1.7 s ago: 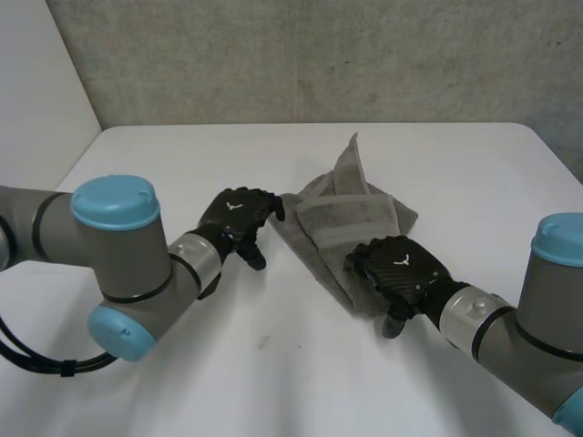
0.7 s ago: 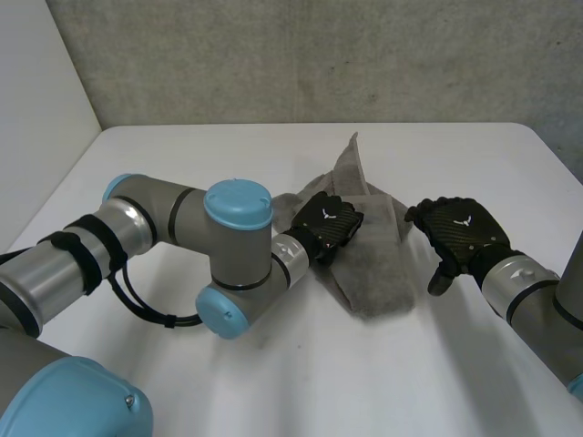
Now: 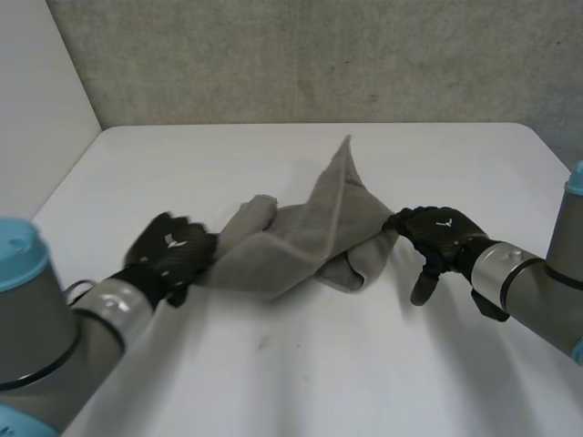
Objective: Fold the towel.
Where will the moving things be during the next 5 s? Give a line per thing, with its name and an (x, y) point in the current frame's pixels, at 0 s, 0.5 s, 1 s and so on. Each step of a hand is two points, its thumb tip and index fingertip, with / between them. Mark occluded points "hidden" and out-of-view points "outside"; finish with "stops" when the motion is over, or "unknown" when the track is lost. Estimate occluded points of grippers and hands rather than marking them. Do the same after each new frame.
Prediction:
grey towel: (305, 235) (284, 239) (263, 242) (298, 237) (336, 264) (348, 297) (342, 283) (317, 188) (301, 202) (290, 292) (281, 300)
left hand: (178, 300)/(202, 271) (147, 291)/(170, 260) (117, 281)/(138, 249) (146, 229)/(162, 202) (205, 220)/(225, 173) (255, 265)/(286, 208) (279, 272)/(308, 245) (246, 169)/(259, 149) (215, 197)/(222, 173) (201, 279)/(219, 228) (181, 273)/(213, 196)
right hand: (418, 300)/(386, 226) (362, 268)/(332, 214) (307, 236)/(278, 203) (339, 213)/(315, 189) (375, 290)/(353, 269) (377, 377)/(354, 357) (379, 342)/(357, 319) (377, 196)/(357, 169) (370, 215)/(348, 191) (370, 297)/(332, 264) (363, 247)/(313, 206)

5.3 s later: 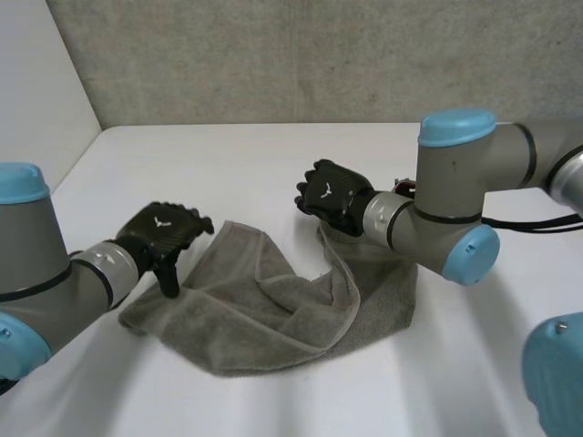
grey towel: (281, 300) (281, 300) (281, 293) (282, 288) (281, 284) (279, 250) (277, 203) (301, 213) (317, 255) (319, 255) (314, 239)
left hand: (171, 292)/(210, 229) (176, 305)/(202, 274) (171, 275)/(188, 261) (161, 265)/(178, 251) (151, 264)/(169, 250) (154, 231)/(168, 218) (151, 239)/(163, 225) (117, 264)/(134, 239) (108, 271)/(126, 244) (159, 230)/(171, 215) (167, 207)/(175, 191)
right hand: (339, 231)/(301, 204) (332, 239)/(307, 224) (345, 221)/(314, 196) (359, 218)/(310, 184) (349, 223)/(306, 198) (363, 189)/(341, 168) (411, 203)/(389, 180) (506, 242)/(475, 208) (537, 252)/(504, 222) (479, 226)/(453, 204) (448, 206)/(426, 186)

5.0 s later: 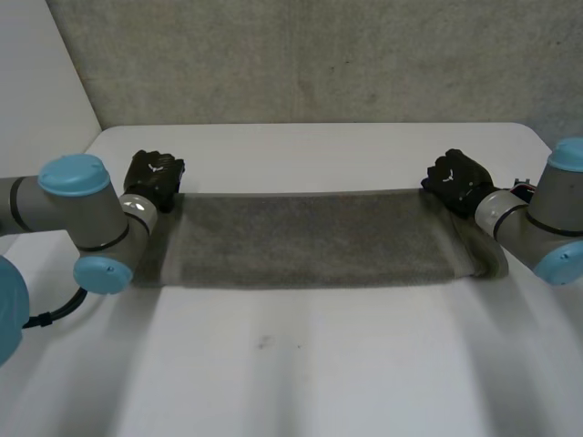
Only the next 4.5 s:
grey towel: (314, 239) (313, 246) (313, 246) (318, 246) (343, 249) (359, 251) (344, 253) (329, 256) (315, 255) (295, 250)
left hand: (167, 207)/(175, 191) (171, 207)/(188, 137) (166, 230)/(181, 148) (171, 250)/(186, 167) (172, 251)/(187, 168) (174, 250)/(190, 165) (181, 237)/(197, 151) (188, 224)/(204, 136) (204, 226)/(218, 137) (195, 234)/(206, 143)
right hand: (448, 206)/(426, 186) (470, 207)/(434, 158) (493, 244)/(469, 185) (513, 264)/(495, 244) (543, 259)/(526, 236) (546, 256)/(528, 229) (444, 262)/(415, 229) (342, 269)/(301, 228) (331, 268)/(285, 221) (282, 265)/(251, 233)

